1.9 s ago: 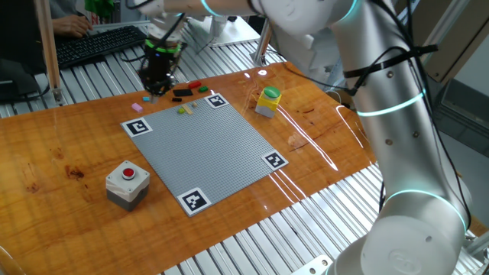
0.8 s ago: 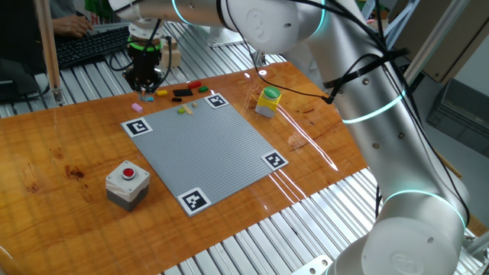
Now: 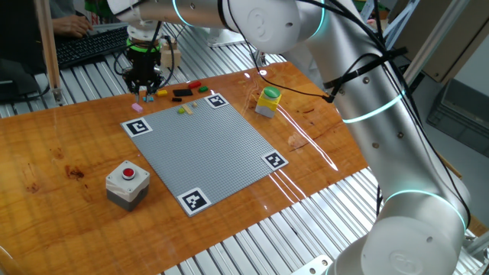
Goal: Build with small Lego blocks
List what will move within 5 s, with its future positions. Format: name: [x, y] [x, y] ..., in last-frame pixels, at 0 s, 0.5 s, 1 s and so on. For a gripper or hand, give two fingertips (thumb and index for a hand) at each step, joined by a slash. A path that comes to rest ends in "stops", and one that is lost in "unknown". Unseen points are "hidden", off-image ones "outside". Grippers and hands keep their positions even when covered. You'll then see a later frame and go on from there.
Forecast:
pink Lego brick: [137, 108] [137, 108] [138, 108] [138, 108] [139, 108] [139, 108] [144, 107] [154, 108] [164, 112] [172, 115] [175, 115]
gripper: [138, 103]/[144, 103] [136, 107]/[141, 106] [134, 108]/[140, 107] [135, 109]/[140, 108] [134, 109]/[140, 108] [136, 109]/[139, 108] [138, 106]/[142, 105] [153, 109]/[157, 108] [164, 113]/[167, 112] [169, 115]/[172, 114] [173, 115]/[176, 113]

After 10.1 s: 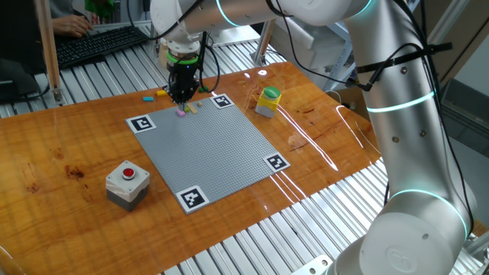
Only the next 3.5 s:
human hand: [82, 35]/[92, 28] [82, 35]/[92, 28] [82, 35]/[92, 28] [82, 35]/[92, 28] [82, 35]/[91, 28] [80, 33]/[88, 27] [93, 33]/[101, 29] [110, 34]/[118, 31]
gripper: [181, 110]/[181, 110] [180, 111]/[180, 111] [180, 109]/[180, 109] [180, 112]/[180, 112] [181, 109]/[181, 109] [185, 103]/[185, 103] [188, 100]/[188, 100] [187, 99]/[187, 99]

